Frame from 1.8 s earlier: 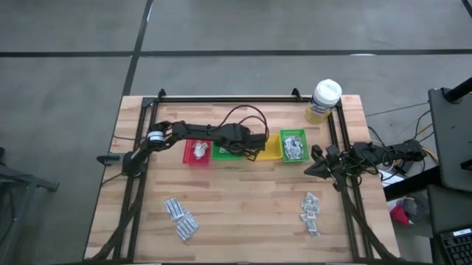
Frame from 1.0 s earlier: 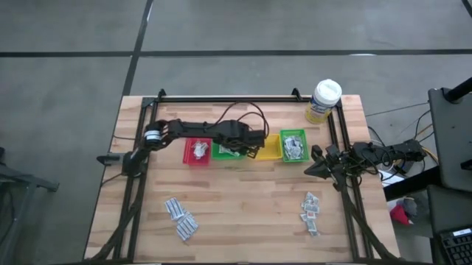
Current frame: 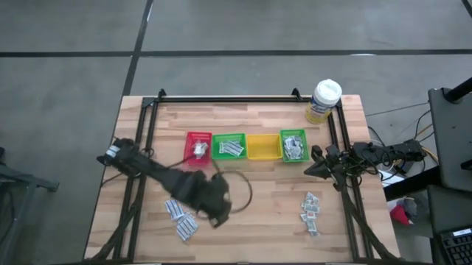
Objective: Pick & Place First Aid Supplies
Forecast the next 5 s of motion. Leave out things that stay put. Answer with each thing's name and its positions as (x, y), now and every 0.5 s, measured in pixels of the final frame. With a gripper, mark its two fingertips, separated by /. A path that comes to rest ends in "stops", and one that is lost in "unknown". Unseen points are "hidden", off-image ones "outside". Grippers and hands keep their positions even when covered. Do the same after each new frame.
robot's left gripper: (212, 193)/(217, 201) (202, 207)/(206, 216) (184, 201)/(189, 208) (173, 196)/(178, 202) (168, 195)/(173, 201) (168, 197)/(173, 202) (166, 196)/(171, 202) (165, 193)/(168, 195) stops

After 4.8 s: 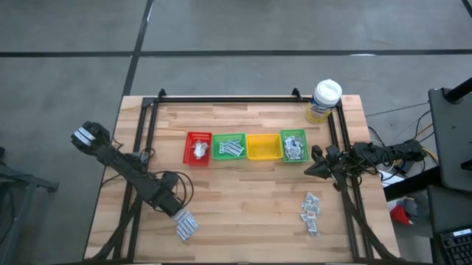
striped white packet strip: (175, 208) (175, 208) (176, 207) (183, 204) (203, 195) (215, 179) (221, 156) (228, 138) (233, 141) (233, 145) (232, 146)
robot's left gripper: (167, 194)/(169, 196) (167, 195)/(169, 196) (169, 195)/(169, 195) (177, 188)/(177, 188) (202, 192)/(202, 192) (205, 164)/(205, 164) (211, 140)/(211, 140) (219, 130)/(219, 130) (228, 133)/(228, 133) (224, 143)/(224, 143) (223, 142)/(223, 142)

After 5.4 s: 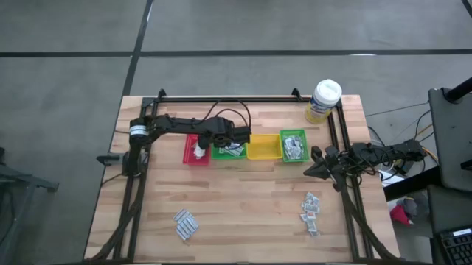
robot's left gripper: (223, 140)/(223, 140) (225, 142)/(225, 142) (224, 141)/(225, 141) (223, 141)/(229, 142) (222, 136)/(228, 138) (209, 169)/(212, 175) (187, 198)/(191, 204) (180, 200)/(183, 205) (181, 207)/(184, 212) stops

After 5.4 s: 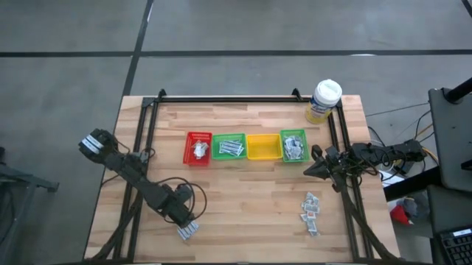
striped white packet strip: (184, 220) (184, 217) (184, 206) (190, 197) (199, 192) (209, 187) (215, 175) (220, 158) (224, 141) (228, 143) (229, 146)
robot's left gripper: (180, 209)/(184, 213) (176, 204)/(178, 206) (179, 199)/(179, 199) (177, 187)/(177, 187) (186, 182)/(186, 182) (206, 181)/(206, 181) (207, 163)/(207, 163) (211, 143)/(211, 143) (220, 135)/(220, 135) (225, 134)/(225, 134) (227, 139)/(227, 139)

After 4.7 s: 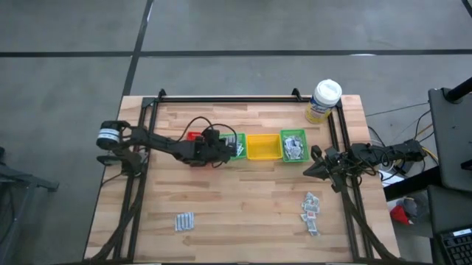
robot's left gripper: (227, 137)/(227, 137) (227, 140)/(227, 140) (228, 141)/(228, 141) (228, 141)/(228, 141) (226, 141)/(229, 141) (229, 141)/(233, 143) (225, 184)/(227, 188) (199, 211)/(203, 213) (191, 215)/(195, 217) (178, 220)/(183, 221) (175, 216)/(180, 217)

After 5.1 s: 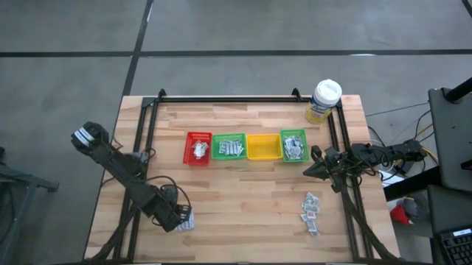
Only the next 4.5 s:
robot's left gripper: (175, 216)/(180, 217) (177, 218)/(181, 219) (175, 216)/(180, 217) (175, 216)/(178, 217) (176, 215)/(176, 215) (176, 209)/(176, 209) (177, 199)/(178, 200) (178, 197)/(178, 197) (178, 199)/(180, 200) (175, 197)/(181, 199)

